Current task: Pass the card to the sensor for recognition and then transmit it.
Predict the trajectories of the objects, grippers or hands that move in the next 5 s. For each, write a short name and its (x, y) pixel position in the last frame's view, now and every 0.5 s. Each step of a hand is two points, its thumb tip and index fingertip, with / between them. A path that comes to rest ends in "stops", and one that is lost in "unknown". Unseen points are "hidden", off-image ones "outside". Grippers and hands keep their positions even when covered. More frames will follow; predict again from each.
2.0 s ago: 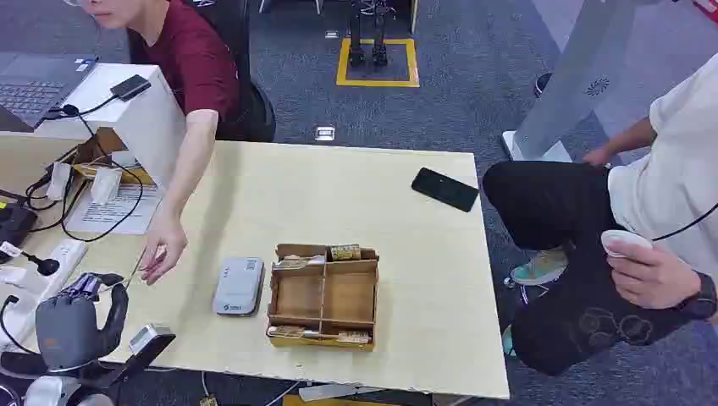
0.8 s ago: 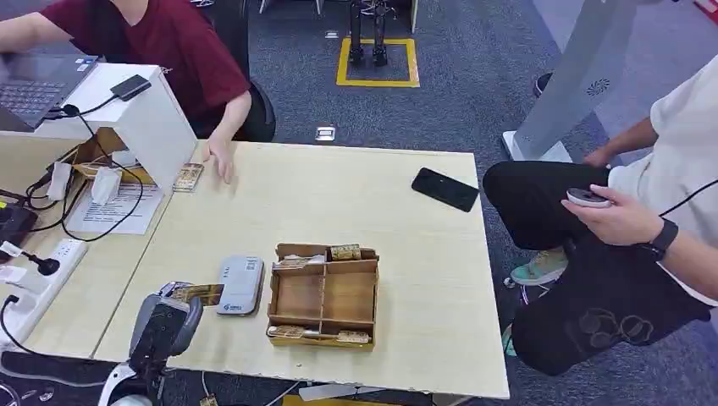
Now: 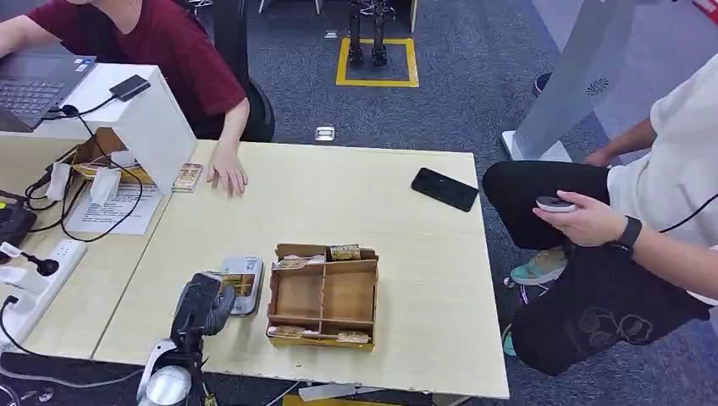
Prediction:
gold card: (230, 285) (230, 284) (230, 283) (231, 283) (231, 284) (232, 285) (178, 245) (126, 199) (118, 191) (135, 188) (182, 181)
white handheld controller: (555, 205) (547, 214) (542, 223) (558, 210) (580, 193) (603, 175) (571, 169) (547, 169) (564, 172) (648, 166) (662, 170)
robot hand: (230, 288)/(221, 276) (230, 287)/(221, 275) (230, 286)/(222, 274) (230, 287)/(222, 275) (231, 289)/(221, 277) (231, 290)/(221, 279) (177, 251)/(165, 244) (127, 205)/(114, 199) (121, 197)/(104, 187) (139, 207)/(100, 177) (184, 273)/(121, 207)
left person's left hand: (209, 181)/(230, 195) (208, 183)/(229, 196) (208, 184)/(228, 197) (207, 184)/(227, 197) (207, 184)/(226, 197) (207, 184)/(225, 197) (194, 180)/(211, 199) (159, 179)/(161, 196) (146, 176)/(140, 191) (158, 176)/(151, 192) (193, 172)/(188, 184)
right person's left hand: (558, 193)/(534, 211) (549, 202)/(527, 220) (541, 211)/(522, 229) (560, 198)/(536, 214) (585, 179)/(555, 193) (610, 161)/(574, 172) (581, 157)/(545, 166) (560, 160)/(523, 167) (577, 164)/(538, 172) (660, 164)/(623, 158) (650, 156)/(643, 178)

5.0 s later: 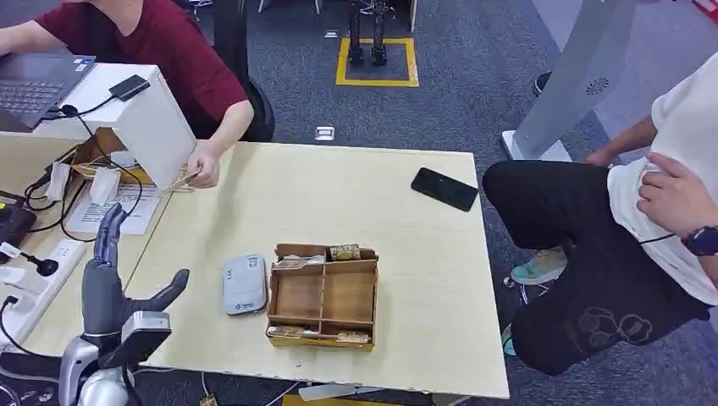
white handheld controller: (662, 170) (645, 176) (627, 174) (615, 170) (604, 168) (595, 169) (595, 169) (596, 173) stops
robot hand: (184, 273)/(121, 207) (234, 333)/(213, 275) (261, 362)/(255, 303) (272, 362)/(271, 305) (282, 359)/(283, 302) (292, 348)/(292, 290) (292, 349)/(294, 290) (291, 342)/(294, 295) (283, 331)/(284, 316) (275, 324)/(279, 318) (272, 322)/(272, 303)
left person's left hand: (193, 172)/(188, 184) (200, 173)/(197, 185) (206, 178)/(204, 188) (208, 179)/(205, 188) (208, 179)/(205, 188) (208, 179)/(205, 188) (204, 176)/(201, 186) (179, 169)/(185, 177) (180, 174)/(181, 186) stops
right person's left hand: (650, 156)/(643, 178) (634, 165)/(630, 185) (617, 161)/(615, 179) (603, 159)/(602, 177) (589, 159)/(588, 176) (580, 163)/(580, 179) (580, 163)/(580, 179) (581, 168)/(579, 183) (581, 172)/(579, 186) stops

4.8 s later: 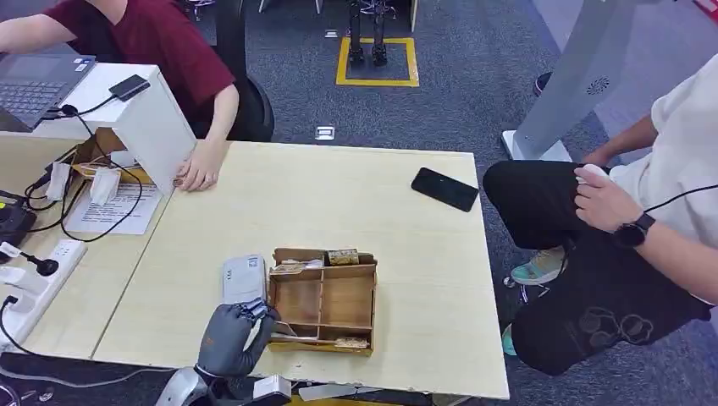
gold card: (282, 329) (282, 327) (283, 325) (283, 325) (283, 325) (283, 325) (283, 317) (279, 319) (274, 326) (268, 325) (215, 300)
white handheld controller: (593, 176) (593, 177) (592, 178) (595, 178) (597, 178) (596, 180) (596, 182) (596, 183) (595, 185) (600, 201) (629, 223)
robot hand: (270, 317)/(274, 313) (275, 329)/(269, 288) (279, 335)/(266, 273) (279, 335)/(267, 273) (282, 340)/(271, 276) (287, 350)/(277, 282) (288, 349)/(282, 287) (280, 336)/(282, 307) (277, 327)/(280, 317) (269, 322)/(272, 312) (201, 297)/(205, 286)
left person's left hand: (177, 174)/(179, 187) (177, 176)/(179, 188) (178, 178)/(182, 189) (193, 182)/(199, 197) (228, 205)/(238, 219) (264, 244)/(280, 248) (274, 251)/(288, 251) (271, 249)/(284, 251) (266, 257)/(278, 261) (263, 264)/(278, 266) (260, 264)/(279, 263)
right person's left hand: (577, 170)/(577, 188) (575, 172)/(577, 190) (574, 173)/(577, 191) (577, 173)/(578, 190) (581, 172)/(581, 190) (580, 176)/(580, 192) (581, 179)/(580, 194) (581, 179)/(580, 195) (582, 180)/(578, 190) (596, 192)/(581, 198) (633, 210)/(606, 219)

